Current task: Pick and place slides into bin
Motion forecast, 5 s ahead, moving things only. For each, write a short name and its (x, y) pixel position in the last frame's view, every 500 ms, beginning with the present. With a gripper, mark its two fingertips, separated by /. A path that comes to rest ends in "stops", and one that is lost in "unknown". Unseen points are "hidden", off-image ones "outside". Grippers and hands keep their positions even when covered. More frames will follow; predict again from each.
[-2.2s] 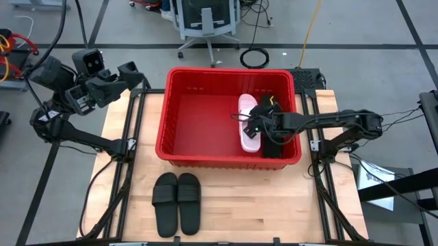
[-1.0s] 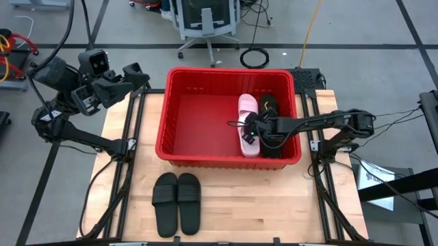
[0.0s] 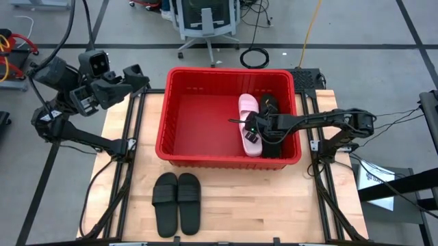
robot's left gripper: (147, 80)/(132, 87) (146, 83)/(130, 91) (143, 85)/(126, 93) (141, 85)/(124, 93) (141, 87)/(123, 95) (141, 87)/(123, 95) (133, 99)/(112, 109) (118, 118)/(94, 128) (110, 129)/(83, 140) (138, 189)/(112, 199) (154, 217)/(139, 231)
robot's right gripper: (252, 121)/(255, 118) (251, 123)/(256, 117) (249, 132)/(255, 125) (250, 137)/(255, 130) (251, 135)/(257, 128) (233, 125)/(238, 118) (233, 100)/(235, 95) (244, 96)/(242, 92) (259, 122)/(251, 113) (259, 148)/(251, 136) (250, 150)/(243, 139)

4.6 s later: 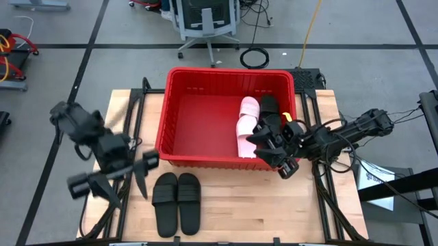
black slide sandal: (166, 204) (166, 204) (166, 204) (166, 204) (166, 204) (166, 204) (166, 202) (163, 207) (163, 215) (166, 219) (175, 196)
robot's left gripper: (144, 199)/(120, 210) (156, 214)/(145, 229) (153, 202)/(151, 216) (164, 202)/(162, 214) (168, 197)/(166, 208) (165, 183)/(164, 193) (166, 181)/(166, 189) (162, 189)/(162, 189) (159, 199)/(159, 199) (172, 197)/(172, 198) (183, 175)/(183, 176)
robot's right gripper: (256, 149)/(248, 137) (248, 151)/(242, 140) (241, 156)/(236, 146) (239, 164)/(234, 154) (239, 164)/(234, 154) (239, 164)/(234, 154) (239, 163)/(234, 154) (239, 163)/(234, 154) (239, 163)/(234, 154) (237, 159)/(233, 149) (253, 153)/(245, 143)

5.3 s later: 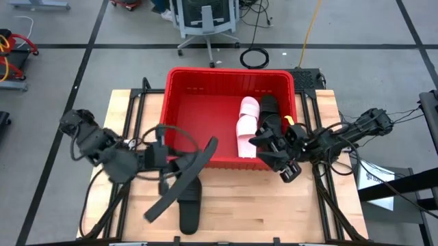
black slide sandal: (181, 178) (193, 146) (205, 113) (219, 109) (225, 112) (226, 111) (226, 112) (226, 113) (224, 114) (223, 118) (222, 120)
robot's left gripper: (193, 155)/(193, 156) (198, 113)/(199, 116) (204, 89)/(205, 91) (219, 93)/(219, 95) (224, 97)/(224, 98) (227, 94)/(227, 96) (227, 99)/(227, 101) (226, 101)/(226, 103) (227, 104)/(226, 106) (225, 105)/(226, 113) (226, 105)/(227, 113)
robot's right gripper: (258, 152)/(251, 140) (258, 140)/(253, 128) (259, 117)/(257, 107) (275, 105)/(275, 94) (284, 102)/(284, 91) (280, 105)/(280, 94) (279, 104)/(279, 94) (276, 104)/(277, 95) stops

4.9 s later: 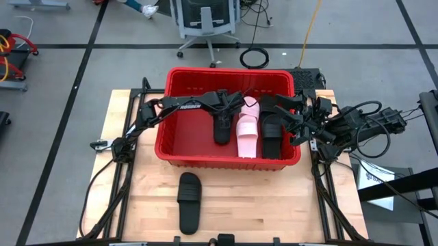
robot's left gripper: (225, 105)/(225, 114) (227, 108)/(228, 116) (228, 110)/(229, 119) (228, 110)/(229, 119) (225, 102)/(225, 111) (234, 106)/(233, 116) (228, 103)/(228, 112) (231, 101)/(231, 110) (232, 107)/(232, 116) (225, 105)/(226, 114) (226, 105)/(226, 109)
robot's right gripper: (275, 105)/(276, 96) (275, 106)/(275, 96) (270, 109)/(270, 99) (267, 111)/(267, 102) stops

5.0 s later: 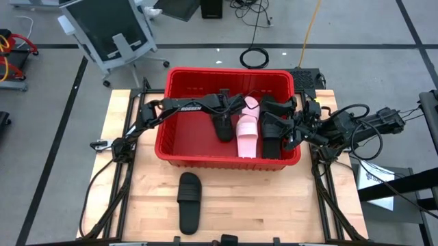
robot's left gripper: (226, 105)/(226, 109) (232, 113)/(232, 114) (231, 110)/(231, 110) (230, 104)/(230, 105) (230, 106)/(230, 107) (232, 106)/(230, 113) (231, 109)/(229, 118) (233, 114)/(231, 124) (228, 109)/(229, 119) (212, 114)/(214, 125) (195, 138)/(195, 151)
robot's right gripper: (266, 112)/(266, 103) (265, 113)/(265, 104) (264, 114)/(264, 104) (264, 114)/(264, 105) (264, 114)/(264, 105) (263, 114)/(264, 105) (263, 115)/(263, 106) (262, 116)/(262, 107) (264, 106)/(266, 96) (266, 82)/(269, 75) (242, 84)/(243, 82)

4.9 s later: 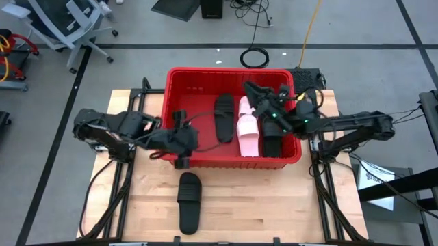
black slide sandal: (190, 203) (190, 203) (190, 203) (190, 203) (190, 203) (190, 203) (190, 200) (189, 197) (182, 200) (176, 193) (174, 158)
robot's left gripper: (197, 132)/(198, 144) (187, 152)/(187, 164) (188, 174)/(189, 186) (192, 200)/(191, 211) (190, 197)/(190, 207) (188, 196)/(188, 205) (190, 182)/(191, 191) (191, 183)/(191, 184) (185, 188)/(185, 188) (186, 179)/(186, 179) (180, 125)/(180, 125)
robot's right gripper: (245, 82)/(248, 79) (238, 86)/(239, 84) (234, 103)/(231, 99) (234, 112)/(230, 107) (230, 117)/(228, 112) (230, 117)/(228, 112) (231, 118)/(227, 114) (231, 118)/(227, 114) (231, 118)/(227, 114) (231, 118)/(228, 113) (251, 107)/(246, 100)

